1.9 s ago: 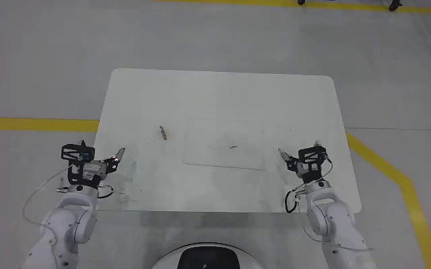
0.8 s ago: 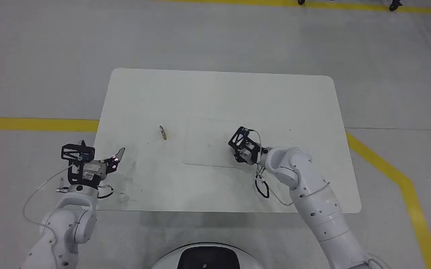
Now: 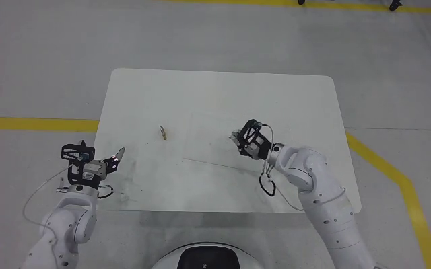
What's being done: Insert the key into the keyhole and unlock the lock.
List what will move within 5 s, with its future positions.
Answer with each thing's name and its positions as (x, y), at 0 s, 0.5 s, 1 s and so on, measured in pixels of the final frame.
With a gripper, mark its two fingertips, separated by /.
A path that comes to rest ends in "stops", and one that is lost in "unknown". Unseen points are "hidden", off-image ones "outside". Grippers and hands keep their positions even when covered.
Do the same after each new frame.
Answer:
small silver key: (233, 138) (228, 131) (222, 129) (215, 130) (204, 141) (199, 146) (196, 148) (195, 148) stops
left gripper: (83, 141)/(125, 148) (83, 141)/(125, 148) (112, 149)/(139, 158) (142, 157)/(154, 167) (171, 161)/(160, 151) (187, 155)/(183, 149) (194, 151)/(194, 147) (193, 148)/(194, 145) (192, 146)/(192, 144) (191, 144)/(191, 143) (189, 143)/(190, 141)
right gripper: (232, 138)/(234, 134) (228, 132)/(230, 128) (223, 131)/(224, 127) (217, 132)/(217, 128) (206, 142)/(206, 138) (201, 146)/(200, 142) (198, 148)/(197, 144) stops

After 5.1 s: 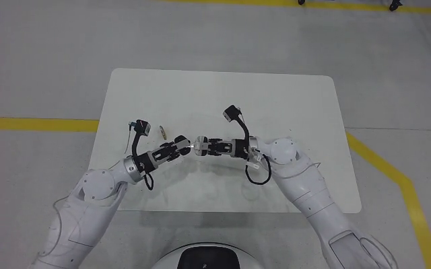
small silver key: (193, 146) (202, 132) (204, 130) (204, 130) (204, 130) (204, 130) (204, 130) (204, 130) (204, 130) (204, 130) (198, 130)
brass padlock: (163, 132) (163, 132) (163, 132) (163, 132) (163, 132) (162, 132) (161, 132) (160, 132) (160, 132) (160, 131) (177, 139)
left gripper: (189, 143)/(189, 141) (150, 136)/(153, 135) (120, 136)/(154, 139) (136, 129)/(168, 132) (148, 126)/(168, 128) (153, 126)/(164, 128) (159, 127)/(162, 127) (158, 127)/(160, 127) (158, 128)/(159, 126) (158, 128)/(160, 126) (174, 135)/(176, 132)
right gripper: (195, 147)/(195, 144) (206, 135)/(206, 132) (208, 132)/(208, 129) (208, 132)/(208, 129) (208, 132)/(208, 129) (208, 132)/(208, 129) (208, 132)/(208, 129) (208, 132)/(208, 129) (208, 132)/(208, 129) (208, 132)/(208, 129) (201, 133)/(201, 130)

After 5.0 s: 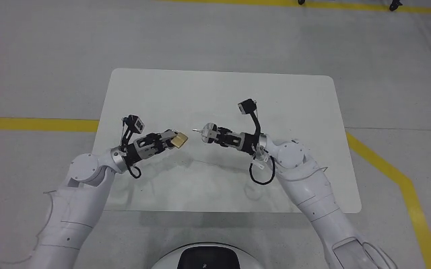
small silver key: (198, 130) (194, 126) (187, 124) (181, 128) (188, 120) (201, 115) (227, 114) (255, 119) (258, 119) (269, 115) (273, 118)
brass padlock: (177, 139) (179, 140) (178, 139) (171, 136) (172, 136) (178, 136) (198, 129) (222, 119) (224, 117) (238, 115) (257, 108)
left gripper: (174, 135)/(176, 132) (176, 137)/(178, 134) (175, 136)/(177, 133) (171, 129)/(173, 130) (172, 130)/(174, 130) (178, 133)/(179, 131) (197, 128)/(198, 126) (220, 118)/(221, 116) (221, 116)/(223, 113) (235, 115)/(236, 112) (253, 107)/(254, 105)
right gripper: (201, 133)/(201, 130) (197, 129)/(197, 125) (191, 127)/(191, 124) (185, 131)/(184, 128) (191, 123)/(191, 120) (204, 118)/(204, 115) (229, 118)/(230, 115) (257, 123)/(258, 119) (260, 123)/(261, 120) (271, 120)/(273, 116) (274, 122)/(276, 118)

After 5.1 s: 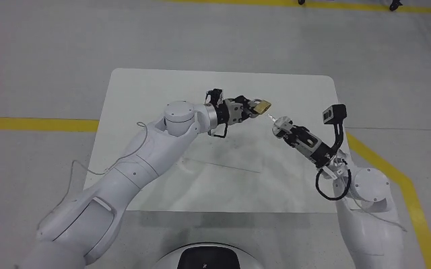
small silver key: (273, 118) (278, 113) (282, 111) (282, 120) (278, 119) (276, 115) (275, 113) stops
right gripper: (274, 122)/(276, 119) (279, 117)/(281, 114) (283, 116)/(285, 112) (282, 124)/(284, 120) (279, 123)/(281, 119) (276, 118)/(278, 115) (275, 116)/(277, 114) (274, 116)/(276, 113) (272, 115)/(275, 112) stops

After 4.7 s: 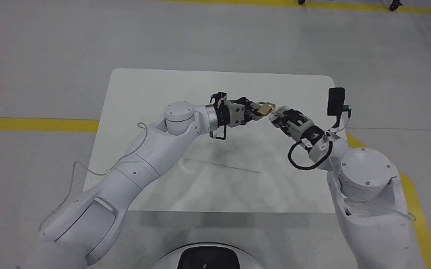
small silver key: (274, 111) (273, 112) (279, 123) (277, 122) (275, 121) (274, 121) (274, 122) (272, 124) (271, 124) (266, 115) (266, 105)
brass padlock: (265, 108) (265, 108) (265, 109) (264, 111) (264, 114) (263, 115) (264, 117) (264, 119) (263, 120) (258, 113) (258, 106)
left gripper: (260, 107)/(261, 105) (260, 107)/(261, 105) (260, 108)/(261, 106) (259, 110)/(261, 108) (259, 113)/(260, 111) (259, 114)/(260, 112) (260, 115)/(261, 113) (260, 117)/(261, 115) (260, 118)/(261, 116) (256, 113)/(256, 110) (256, 110)/(256, 105)
right gripper: (272, 112)/(275, 109) (271, 114)/(275, 110) (278, 126)/(281, 123) (276, 125)/(279, 123) (274, 125)/(277, 122) (273, 124)/(276, 122) (273, 125)/(276, 122) (271, 127)/(273, 123) (268, 133)/(272, 123) (271, 129)/(274, 121) (275, 110)/(278, 104)

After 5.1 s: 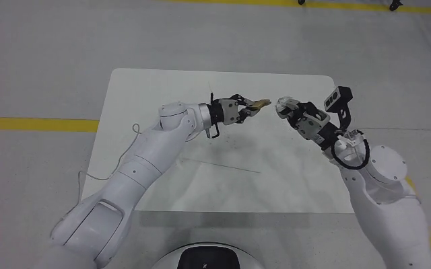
small silver key: (266, 104) (266, 99) (265, 95) (265, 91) (263, 97) (261, 104) (259, 110) (262, 110) (266, 110) (258, 110) (243, 123)
brass padlock: (258, 105) (257, 99) (257, 94) (256, 88) (254, 94) (253, 99) (251, 105) (253, 106) (256, 104) (248, 105) (234, 118)
left gripper: (257, 110)/(256, 104) (255, 102)/(255, 97) (254, 94)/(253, 90) (253, 86)/(252, 83) (251, 91)/(250, 89) (249, 96)/(249, 94) (248, 102)/(247, 100) (251, 103)/(251, 101) (251, 103)/(251, 100) (244, 103)/(243, 101) (231, 116)/(230, 114)
right gripper: (276, 106)/(279, 100) (273, 111)/(282, 96) (271, 117)/(285, 91) (268, 122)/(288, 87) (265, 119)/(279, 94) (262, 117)/(270, 102) (259, 114)/(261, 110) (262, 112)/(264, 110) (266, 111)/(267, 109) (269, 120)/(286, 96) (271, 120)/(300, 84)

